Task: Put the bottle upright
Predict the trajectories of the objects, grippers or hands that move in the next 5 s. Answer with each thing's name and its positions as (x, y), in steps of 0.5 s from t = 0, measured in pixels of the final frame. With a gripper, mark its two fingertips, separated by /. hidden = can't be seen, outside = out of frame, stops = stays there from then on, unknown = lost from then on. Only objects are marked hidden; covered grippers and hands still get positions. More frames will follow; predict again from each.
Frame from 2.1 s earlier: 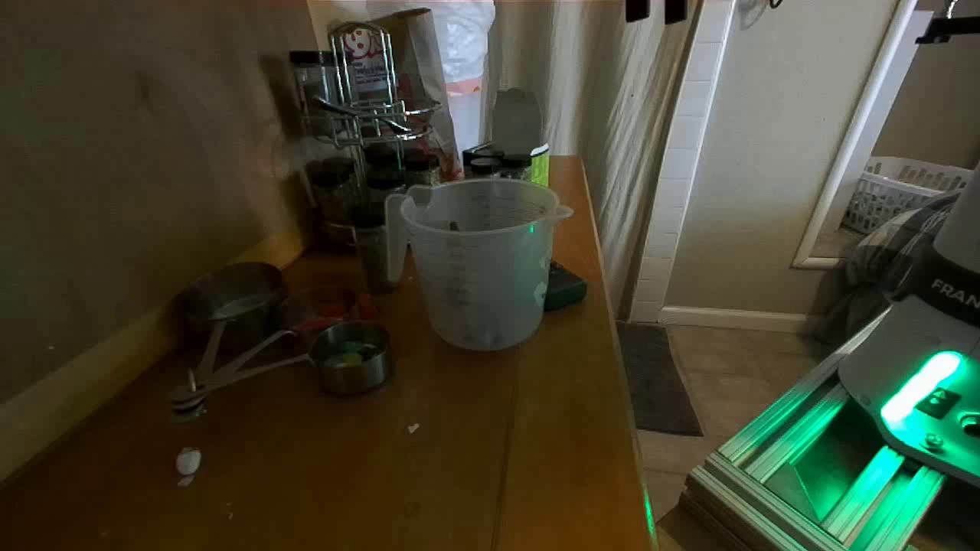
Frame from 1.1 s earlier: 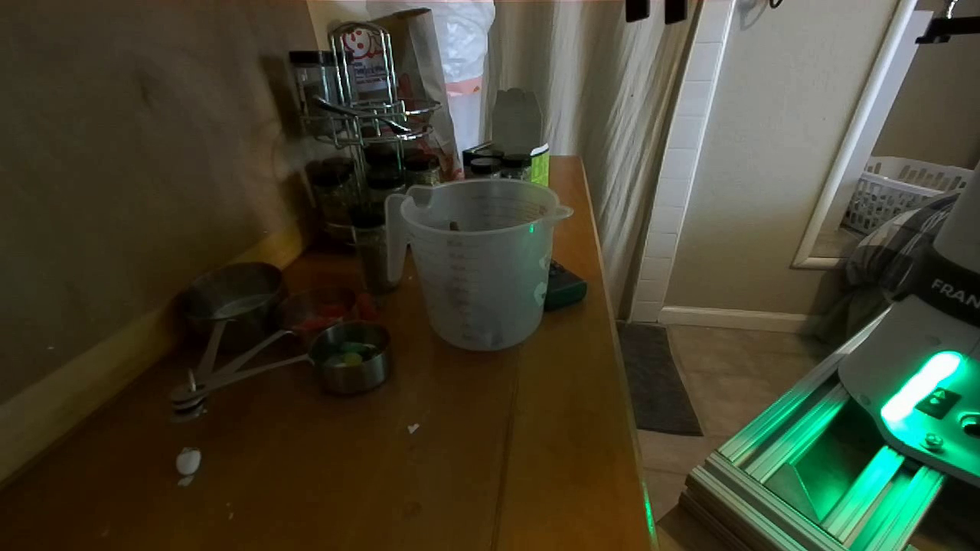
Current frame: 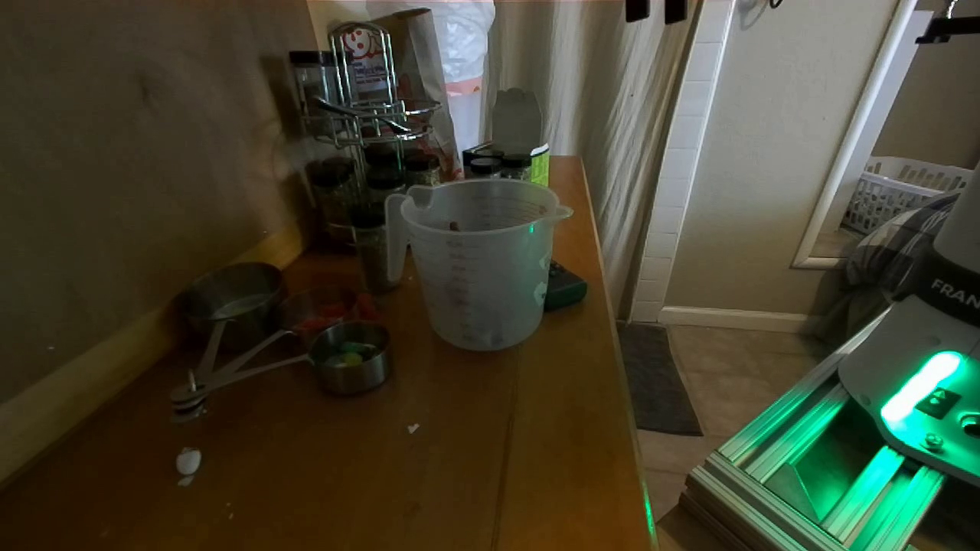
gripper: (674, 21)/(639, 21) (665, 1)/outside outside outside (640, 20)/(605, 7) (586, 60)/(555, 53) (569, 66)/(538, 59) (554, 101)/(523, 97) (529, 131)/(499, 128) (528, 146)/(499, 143) (522, 153)/(505, 151)

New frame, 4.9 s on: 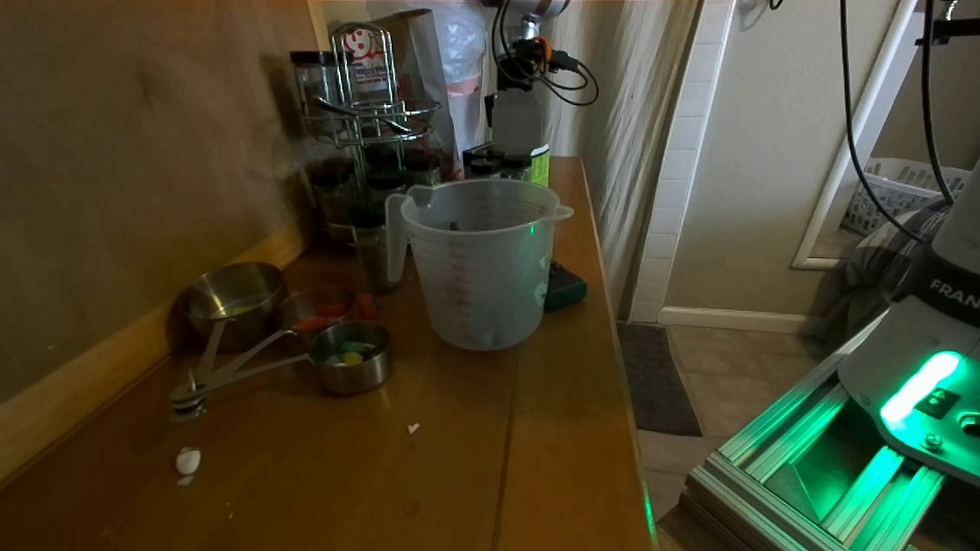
spice bottle with red cap: hidden hidden hidden hidden hidden hidden (509, 124) (513, 120) (517, 117) (526, 116) (547, 121)
gripper: (524, 153)/(504, 150) (516, 142)/(513, 142) (512, 143)/(501, 142) (518, 151)/(492, 149) (515, 161)/(491, 159) (507, 159)/(492, 157) (501, 128)/(488, 127) (491, 126)/(480, 123) (495, 122)/(485, 117) (518, 109)/(508, 103) (537, 117)/(535, 114)

